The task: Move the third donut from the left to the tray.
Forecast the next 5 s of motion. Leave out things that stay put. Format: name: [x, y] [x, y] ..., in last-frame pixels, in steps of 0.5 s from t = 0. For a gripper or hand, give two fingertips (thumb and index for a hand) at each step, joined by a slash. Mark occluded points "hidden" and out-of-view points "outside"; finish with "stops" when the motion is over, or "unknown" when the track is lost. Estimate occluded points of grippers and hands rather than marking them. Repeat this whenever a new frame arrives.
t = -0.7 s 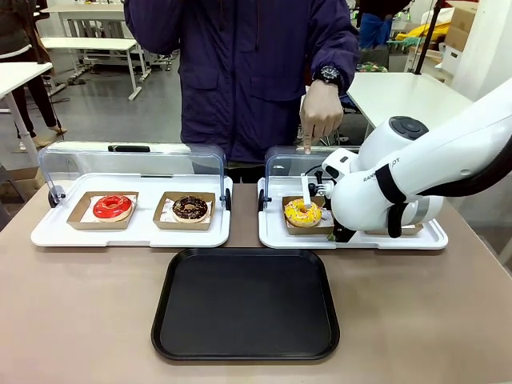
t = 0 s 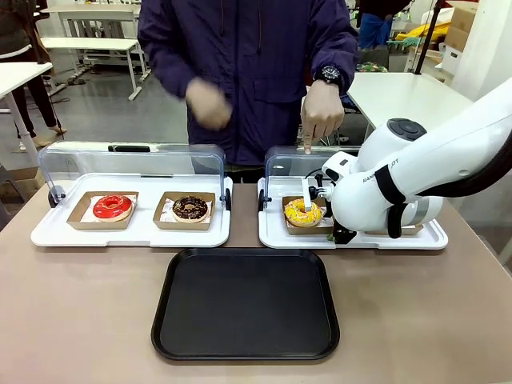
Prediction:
yellow donut in paper box: [308, 214] [307, 214] [307, 212] [307, 210] [312, 200] [312, 192] [288, 209] [257, 244] [243, 269] [238, 284] [240, 289]
human hand on the left: [227, 111]/[221, 127] [198, 160]/[191, 168] [192, 170]/[186, 176] stops
human hand on the right: [303, 127]/[308, 153] [304, 127]/[308, 153] [300, 134]/[306, 153] [295, 142]/[304, 154] outside outside outside outside outside outside outside
robot's right gripper: [327, 219]/[330, 240] [331, 227]/[332, 233] [330, 231]/[330, 232] [330, 231]/[330, 232] [339, 216]/[339, 216] [339, 215]/[339, 216] [320, 231]/[320, 231] [285, 273]/[285, 274] [271, 296]/[271, 296] [266, 311]/[266, 312] [266, 318]/[266, 318]

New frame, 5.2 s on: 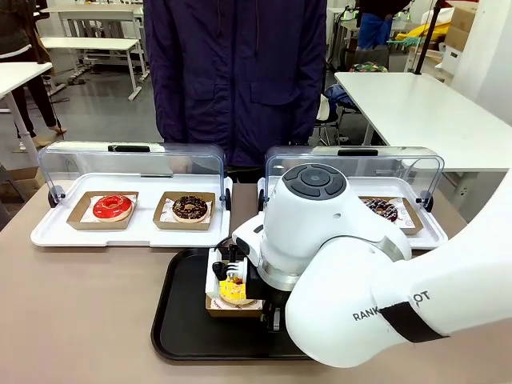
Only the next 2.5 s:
robot's right gripper: [266, 319]/[266, 320] [268, 303]/[268, 337] [276, 296]/[276, 331] [285, 271]/[285, 315] stops

